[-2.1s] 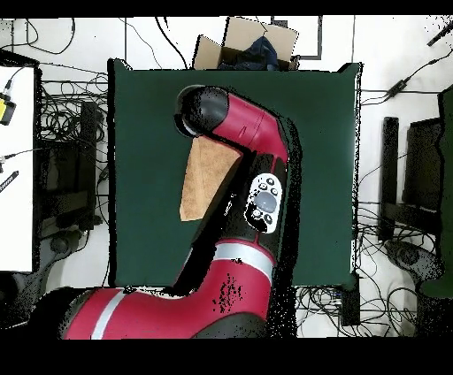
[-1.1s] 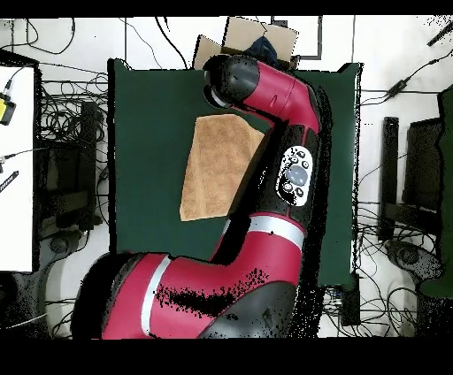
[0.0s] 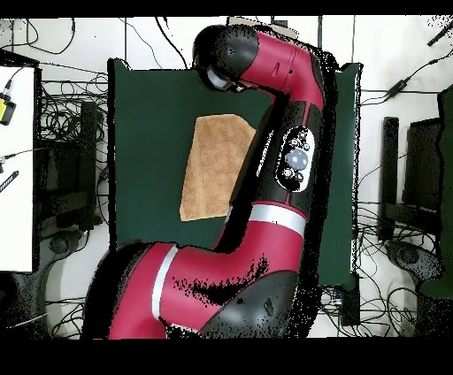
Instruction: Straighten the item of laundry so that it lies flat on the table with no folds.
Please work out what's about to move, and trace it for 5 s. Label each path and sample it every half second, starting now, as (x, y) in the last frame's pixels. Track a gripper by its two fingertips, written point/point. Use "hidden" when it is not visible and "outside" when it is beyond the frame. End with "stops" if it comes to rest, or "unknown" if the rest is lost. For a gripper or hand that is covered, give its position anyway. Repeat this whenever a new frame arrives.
gripper: (234, 74)/(234, 74) (228, 75)/(228, 75) (228, 75)/(228, 75) (234, 66)/(234, 66) (240, 64)/(240, 64) (246, 74)/(246, 74) (246, 79)/(246, 79) (243, 97)/(243, 97) (241, 108)/(241, 108) stops

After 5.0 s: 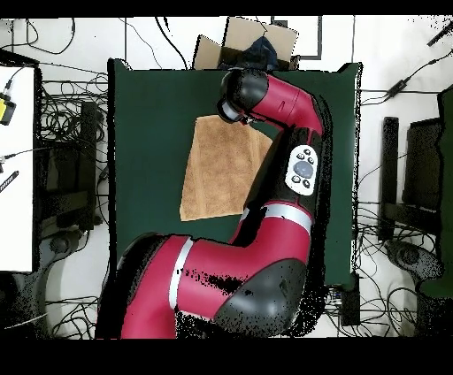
gripper: (243, 109)/(243, 109) (242, 108)/(242, 108) (241, 103)/(244, 106) (237, 96)/(246, 107) (236, 86)/(245, 97) (232, 83)/(241, 93) (217, 91)/(227, 101) (198, 93)/(208, 102) (186, 92)/(195, 102) (191, 93)/(200, 103) (200, 93)/(210, 103)

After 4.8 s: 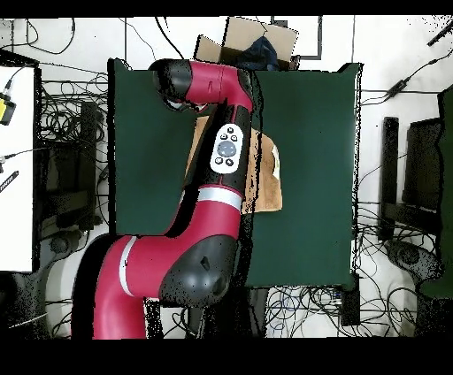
gripper: (198, 93)/(207, 102) (205, 97)/(214, 107) (211, 107)/(220, 117) (221, 124)/(228, 135) (212, 128)/(219, 139) (196, 125)/(203, 136) (191, 116)/(197, 127) (189, 120)/(196, 131) (192, 124)/(199, 135) (195, 129)/(201, 141) (200, 133)/(206, 145)

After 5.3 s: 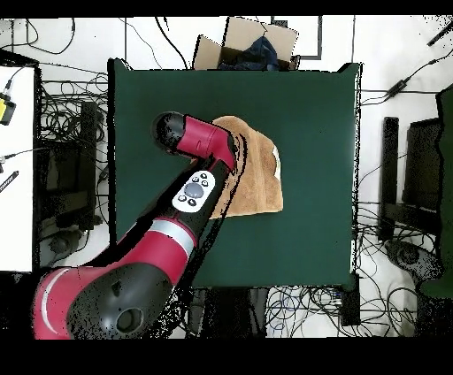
gripper: (206, 141)/(206, 141) (209, 143)/(209, 143) (218, 144)/(218, 144) (228, 150)/(228, 150) (223, 149)/(223, 149) (213, 147)/(213, 148) (201, 148)/(199, 162) (175, 158)/(175, 172) (169, 173)/(174, 186) (176, 170)/(184, 180) (201, 157)/(209, 168)

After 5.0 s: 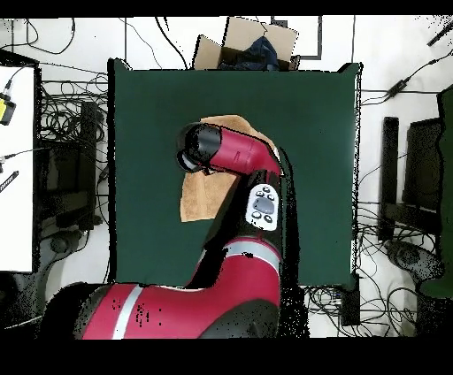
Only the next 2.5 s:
gripper: (203, 156)/(211, 167) (237, 135)/(244, 147) (261, 129)/(268, 141) (264, 134)/(270, 145) (264, 131)/(270, 142) (267, 134)/(268, 135)

